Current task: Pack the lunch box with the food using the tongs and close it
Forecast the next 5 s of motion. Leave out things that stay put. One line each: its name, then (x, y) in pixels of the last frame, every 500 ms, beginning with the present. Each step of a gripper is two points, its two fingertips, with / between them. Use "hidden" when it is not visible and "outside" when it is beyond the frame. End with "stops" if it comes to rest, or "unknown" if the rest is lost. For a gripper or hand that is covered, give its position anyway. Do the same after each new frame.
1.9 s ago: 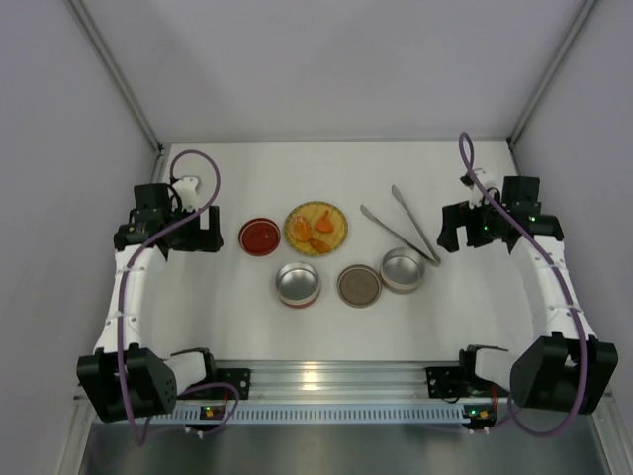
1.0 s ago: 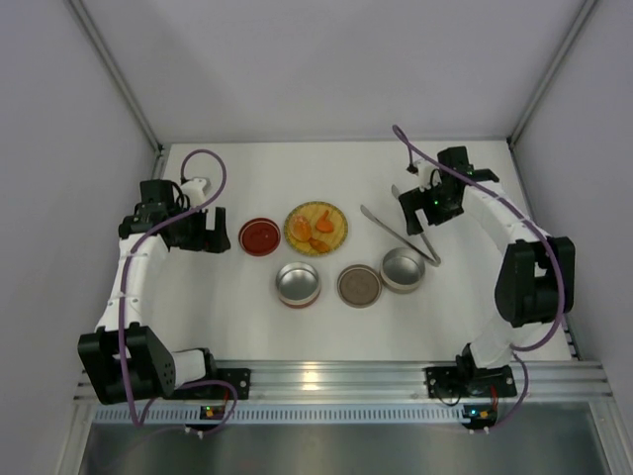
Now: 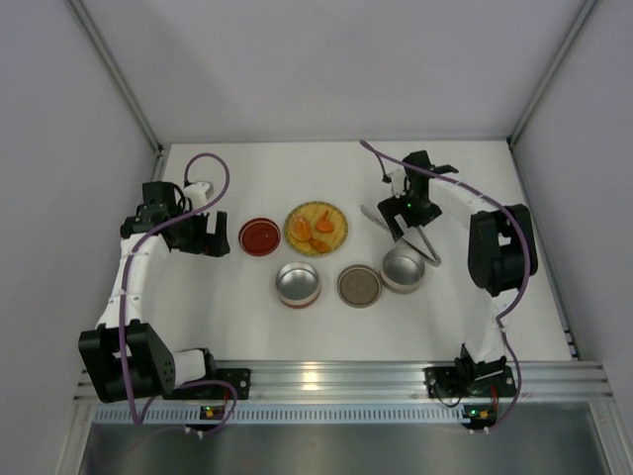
metal tongs: (404, 227) (404, 227) (403, 228) (403, 226) (403, 213) (395, 200) (361, 213) (340, 220) (333, 222) (329, 223) (334, 215)
robot's right gripper: (395, 240)/(421, 226) (400, 252)/(424, 237) (403, 247)/(421, 235) (409, 243)/(415, 238) (408, 220)/(413, 216) (403, 207)/(412, 200) (369, 221)/(378, 210) (344, 236)/(356, 224) (335, 229)/(347, 218) (335, 232)/(342, 225) (339, 224)/(344, 218)

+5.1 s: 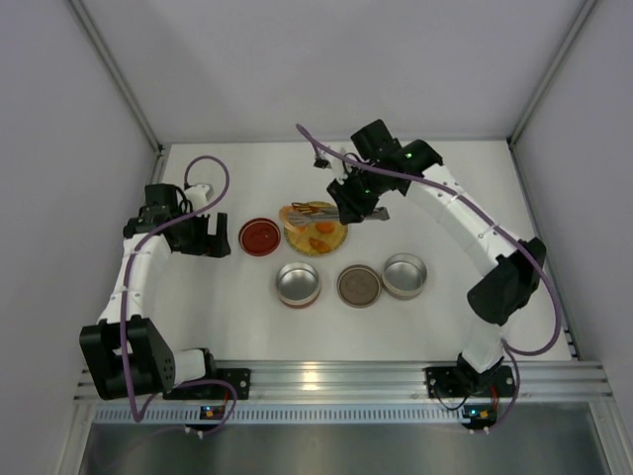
metal tongs: (335, 213) (347, 255) (341, 257) (340, 263) (340, 261) (343, 229) (348, 230) (354, 237) (355, 238) (359, 230) (384, 224)
orange bread roll: (292, 219) (299, 269) (298, 270) (297, 274) (301, 279) stops
brown chicken wing: (319, 245) (319, 245) (319, 245) (319, 245) (319, 245) (319, 245) (319, 245) (319, 245) (319, 244) (323, 235) (345, 224)
robot's right gripper: (342, 222)/(346, 215) (355, 261)/(357, 253) (348, 265)/(350, 256) (349, 270)/(351, 262) (348, 275)/(351, 261) (345, 251)/(350, 238) (355, 237)/(361, 229) (357, 244)/(364, 236) (359, 245)/(363, 239) (359, 240)/(363, 235) (392, 223)/(397, 218)

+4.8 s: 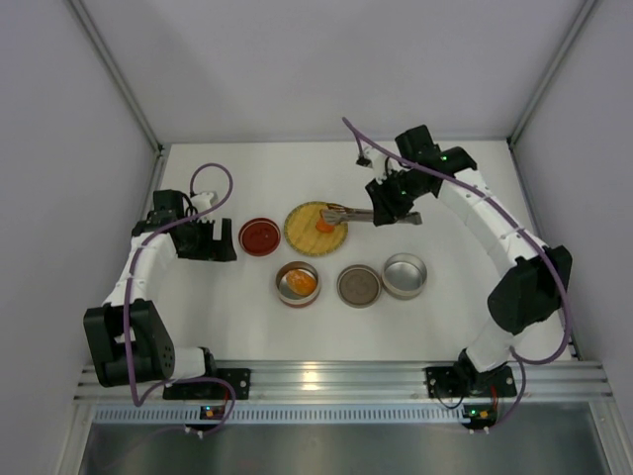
metal tongs: (369, 215) (416, 242) (447, 264) (438, 265) (404, 241) (377, 229) (357, 228) (352, 231) (352, 230) (365, 231) (409, 243)
brown chicken wing: (331, 217) (373, 240) (400, 260) (401, 271) (397, 279) stops
orange chicken drumstick: (324, 224) (324, 224) (324, 224) (324, 224) (324, 224) (324, 224) (324, 224) (324, 223) (323, 223) (334, 223) (372, 229)
robot's right gripper: (376, 223)/(381, 218) (431, 246)/(436, 241) (453, 274)/(459, 268) (452, 283)/(461, 273) (430, 251)/(441, 241) (379, 235)/(390, 225) (362, 238)/(373, 227) (356, 242)/(365, 233) (357, 239)/(364, 233) (356, 233)/(362, 226) (395, 241)/(402, 233)

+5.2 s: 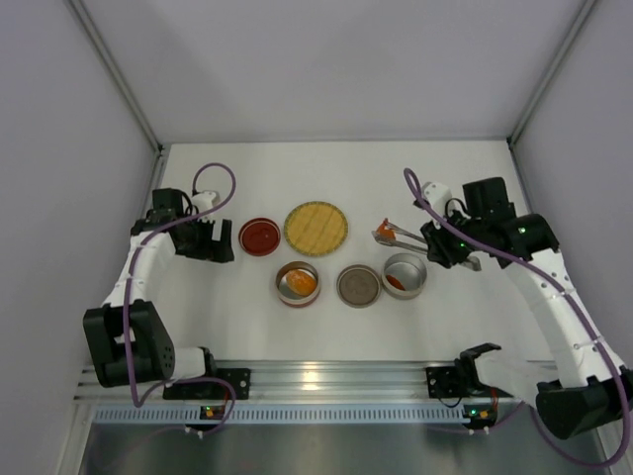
metal tongs: (424, 247) (447, 282) (445, 281) (444, 266) (450, 235) (447, 207) (434, 197) (435, 206) stops
orange chicken drumstick: (385, 232) (405, 269) (404, 274) (406, 273) (409, 277) stops
robot's left gripper: (204, 253)/(233, 258) (207, 250)/(236, 254) (206, 249)/(235, 254) (205, 249)/(234, 254) (203, 247)/(232, 253) (203, 247)/(232, 252) (202, 247)/(232, 252) (202, 247)/(231, 253) (206, 244)/(232, 256) (240, 229)/(243, 245) (257, 246)/(255, 256)
robot's right gripper: (430, 256)/(437, 249) (452, 295)/(458, 286) (448, 292)/(454, 284) (445, 278)/(456, 263) (458, 239)/(467, 235) (450, 207)/(460, 205) (433, 210)/(445, 207) (430, 223)/(450, 217) (429, 208)/(456, 199) (427, 189)/(452, 174) (422, 201)/(446, 188)

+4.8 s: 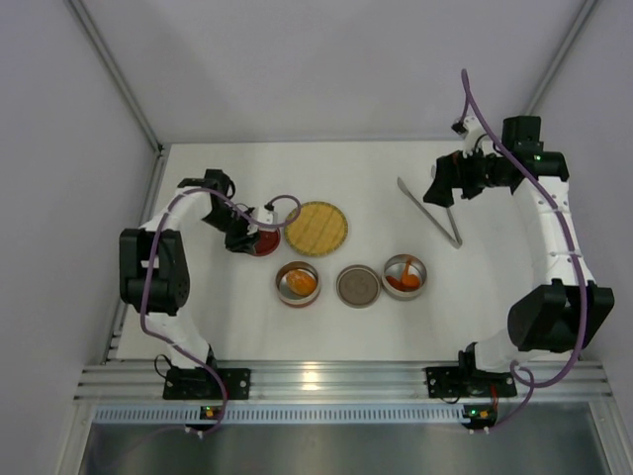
round red lid: (259, 237) (259, 237) (257, 240) (255, 241) (257, 206) (266, 199) (268, 196) (269, 192) (274, 194) (275, 197) (272, 202)
robot's left gripper: (256, 243)/(255, 254) (259, 248)/(257, 256) (257, 257)/(256, 263) (257, 260)/(257, 260) (255, 215)/(255, 215) (270, 223)/(270, 223) (274, 207)/(274, 207) (276, 198)/(276, 198) (282, 200)/(282, 200) stops
robot's right gripper: (424, 199)/(448, 186) (422, 201)/(445, 188) (421, 200)/(445, 188) (420, 203)/(443, 192) (378, 215)/(396, 205) (337, 205)/(344, 192) (300, 221)/(308, 203) (287, 207)/(295, 191) (274, 218)/(281, 199) (275, 211)/(280, 199) (276, 209)/(277, 208)

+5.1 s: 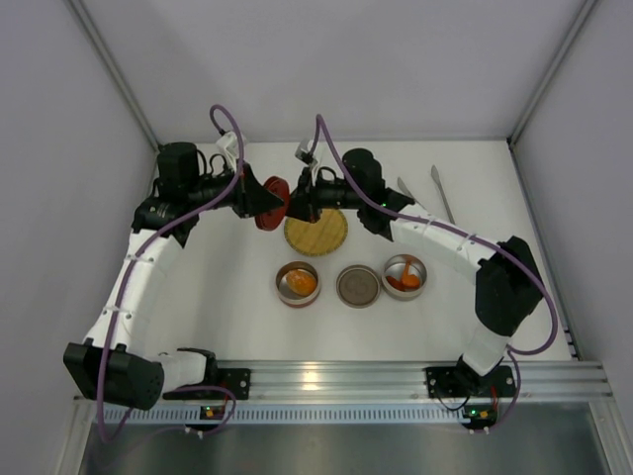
round red lid: (272, 203) (316, 194) (314, 201) (313, 205) (313, 205) (309, 212) (302, 230) (295, 254) (295, 274) (298, 279) (296, 282)
robot's left gripper: (282, 200)/(285, 202) (252, 168)/(277, 193) (299, 212)/(303, 238) (312, 207)/(314, 224) (314, 209)/(316, 223) (314, 208)/(315, 213) (306, 214)/(307, 217) (294, 239)/(294, 242) (293, 267)/(294, 269) (294, 267)/(296, 269) (294, 274)/(295, 276)
robot's right gripper: (277, 210)/(277, 209) (320, 201)/(321, 201) (318, 209)/(318, 210) (315, 211)/(316, 212) (315, 211)/(315, 212) (315, 210)/(315, 211) (310, 199)/(318, 226) (337, 164)/(343, 190) (390, 142)/(398, 163) (399, 143)/(409, 160) (399, 143)/(409, 160)

